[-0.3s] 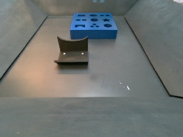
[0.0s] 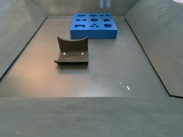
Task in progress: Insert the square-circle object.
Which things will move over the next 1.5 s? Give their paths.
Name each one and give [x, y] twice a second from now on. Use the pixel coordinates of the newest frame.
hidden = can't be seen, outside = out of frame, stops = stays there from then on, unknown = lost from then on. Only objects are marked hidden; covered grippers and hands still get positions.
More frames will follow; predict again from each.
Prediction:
light blue square-circle peg: [105, 3] [109, 6] [105, 7] [106, 7]

